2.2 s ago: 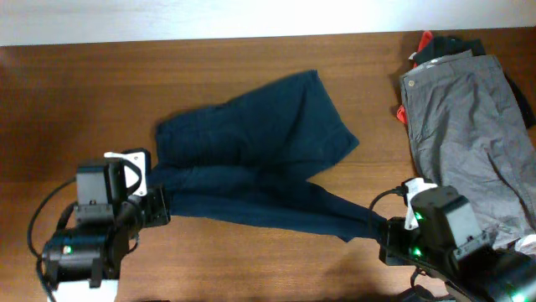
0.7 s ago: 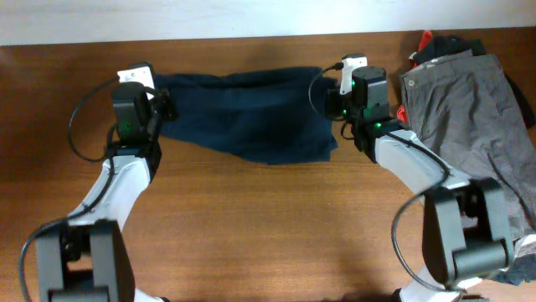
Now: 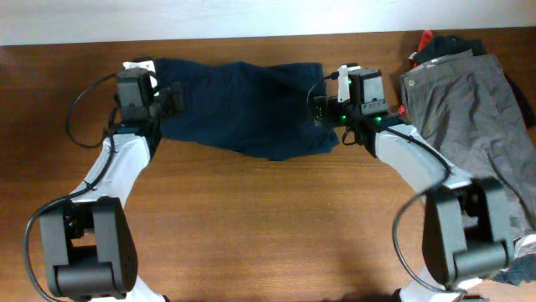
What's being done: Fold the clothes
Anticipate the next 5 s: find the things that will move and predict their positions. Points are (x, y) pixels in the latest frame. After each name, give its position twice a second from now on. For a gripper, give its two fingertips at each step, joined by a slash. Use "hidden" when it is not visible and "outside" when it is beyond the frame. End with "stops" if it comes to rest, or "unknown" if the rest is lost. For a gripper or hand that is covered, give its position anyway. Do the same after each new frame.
navy blue shorts: (247, 109) (247, 109) (248, 110) (250, 114) (250, 115) (250, 115) (251, 115) (251, 116) (250, 114) (257, 110) (277, 111)
robot's left gripper: (136, 96)/(175, 89) (147, 112)/(185, 110) (141, 96)/(182, 95) (142, 103)/(183, 103) (142, 97)/(182, 97) (134, 82)/(171, 81) (141, 91)/(174, 89) (160, 104)/(184, 102) (174, 104)/(175, 103) (200, 77)/(201, 77) (256, 81)/(258, 82)
robot's right gripper: (314, 104)/(350, 99) (304, 117)/(313, 115) (310, 137)/(311, 137) (329, 160)/(329, 160) (329, 108)/(329, 108) (322, 109)/(323, 109) (321, 113)/(321, 113) stops

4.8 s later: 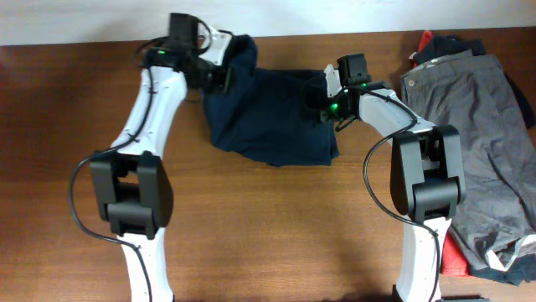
navy blue shorts: (268, 111) (291, 112) (258, 106) (243, 107) (253, 112) (258, 117) (262, 121) (263, 123) stops
robot's left gripper: (235, 78)/(237, 79) (278, 86)/(280, 86) (217, 71)/(219, 72) (186, 59)/(189, 59) (222, 63)/(224, 64) (254, 87)/(256, 88) (270, 95)/(282, 102) (265, 88)/(297, 107) (203, 55)/(240, 65) (172, 57)/(210, 61) (174, 58)/(211, 62)
robot's right gripper: (319, 113)/(319, 113) (317, 114)/(317, 114) (314, 115)/(314, 115) (299, 121)/(299, 121) (299, 121)/(299, 121) (298, 121)/(299, 121) (298, 121)/(298, 121) (317, 116)/(323, 118) (292, 113)/(310, 115) (278, 114)/(286, 113) (290, 116)/(290, 116)

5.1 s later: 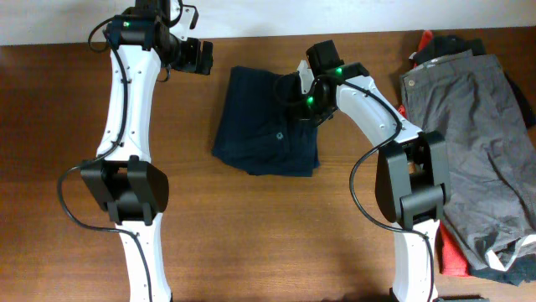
navy blue shorts: (268, 124) (273, 126) (273, 126) (273, 126) (273, 126) (247, 120) (221, 114) (169, 114) (99, 117) (94, 116) (105, 115)
robot's left gripper: (174, 58)/(211, 62) (175, 60)/(213, 64) (194, 68)/(231, 75) (281, 92)/(311, 113) (295, 109)/(321, 129) (302, 126)/(304, 127) (280, 118)/(280, 118) (166, 105)/(167, 105) (114, 109)/(117, 110) (89, 96)/(118, 109) (111, 100)/(137, 108)
robot's right gripper: (293, 116)/(293, 116) (293, 127)/(310, 127) (311, 109)/(340, 111) (378, 105)/(407, 117) stops

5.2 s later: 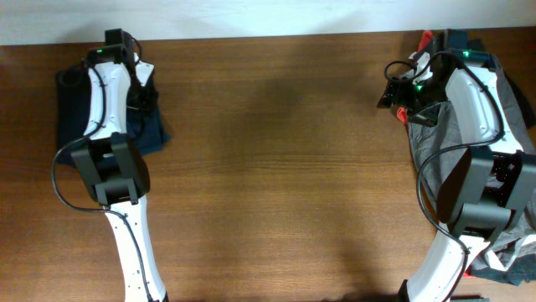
robot's left gripper: (128, 106)/(153, 112) (126, 97)/(154, 100) (127, 76)/(127, 76) (118, 75)/(118, 75) (131, 85)/(131, 85) (135, 86)/(135, 86) (145, 91)/(149, 90) (166, 112)/(166, 112) (163, 105)/(163, 105) (157, 100)/(157, 100) (144, 98)/(156, 99)

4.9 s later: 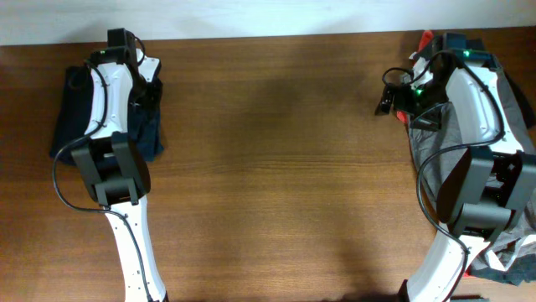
robot's left gripper: (147, 102)/(159, 104) (142, 74)/(159, 76) (125, 40)/(171, 50) (123, 39)/(171, 50) (123, 39)/(171, 50) (124, 39)/(171, 50) (124, 39)/(171, 50) (124, 39)/(171, 50) (124, 39)/(171, 51) (123, 36)/(170, 47) (146, 0)/(193, 18)
robot's right gripper: (377, 113)/(411, 125) (403, 76)/(445, 85) (417, 63)/(472, 64) (447, 83)/(517, 80) (449, 79)/(520, 76) (462, 110)/outside (383, 178)/(430, 173) (375, 186)/(419, 181) stops

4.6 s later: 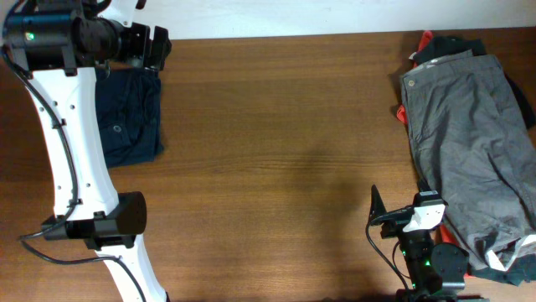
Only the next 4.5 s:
robot's left gripper: (123, 34)/(170, 46) (143, 3)/(191, 21) (139, 49)/(189, 69) (153, 122)/(200, 139) (158, 169)/(203, 184) (158, 180)/(203, 193) (151, 187)/(196, 197) stops

